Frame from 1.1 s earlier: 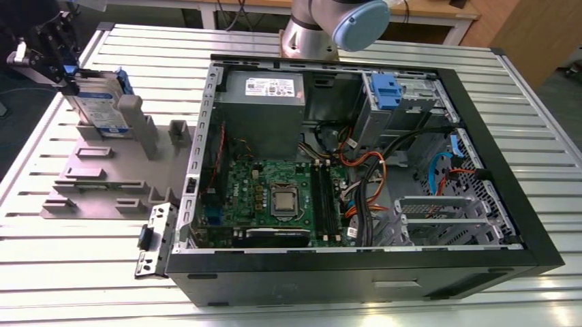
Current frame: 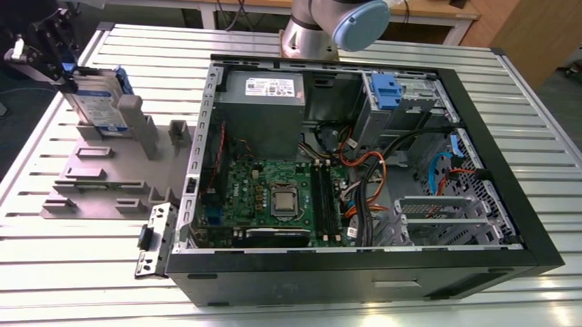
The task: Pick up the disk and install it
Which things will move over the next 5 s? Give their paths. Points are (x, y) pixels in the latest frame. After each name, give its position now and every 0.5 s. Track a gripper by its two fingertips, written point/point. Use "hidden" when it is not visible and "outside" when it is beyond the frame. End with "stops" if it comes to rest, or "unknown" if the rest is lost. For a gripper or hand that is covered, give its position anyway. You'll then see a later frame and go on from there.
hard disk in blue caddy: (101, 103) (99, 99) (97, 96) (96, 93) (94, 91) (93, 88) (92, 87) (91, 86) (90, 84) (89, 82) (88, 79)
gripper: (78, 82)/(71, 93) (76, 79)/(69, 90) (73, 74)/(66, 85) (71, 71)/(64, 82) (70, 68)/(62, 79) (68, 66)/(60, 77) (66, 64)/(58, 74) (65, 62)/(57, 73) (64, 61)/(56, 71) (62, 59)/(54, 69) (61, 57)/(52, 67)

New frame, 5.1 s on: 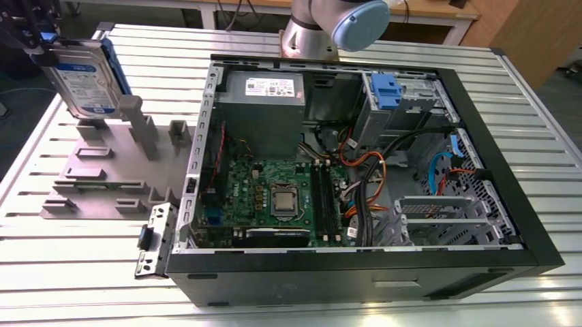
hard disk in blue caddy: (87, 79) (86, 77) (85, 75) (84, 73) (83, 72) (83, 71) (82, 70) (80, 68) (79, 65) stops
gripper: (61, 56)/(52, 67) (59, 54)/(50, 64) (57, 51)/(48, 62) (55, 48)/(46, 59) (55, 48)/(46, 58) (55, 48)/(46, 58) (54, 46)/(45, 56) (52, 43)/(43, 53) (50, 40)/(40, 50) (48, 36)/(38, 46) (46, 33)/(36, 43)

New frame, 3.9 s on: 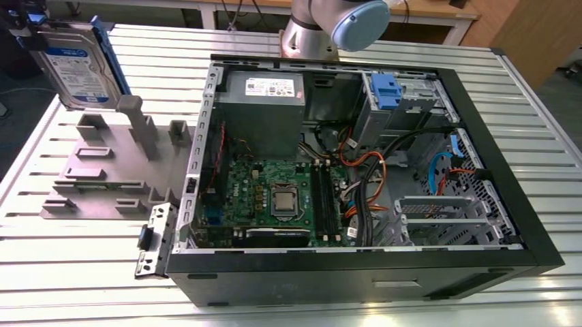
hard disk in blue caddy: (79, 65) (78, 64) (77, 62) (76, 60) (75, 59) (74, 57) (73, 55) (72, 53) (71, 50) stops
gripper: (50, 40)/(41, 51) (48, 37)/(39, 47) (46, 34)/(37, 44) (46, 32)/(36, 43) (46, 32)/(36, 42) (45, 32)/(35, 42) (44, 30)/(34, 40) (42, 26)/(32, 36) (40, 23)/(29, 33) stops

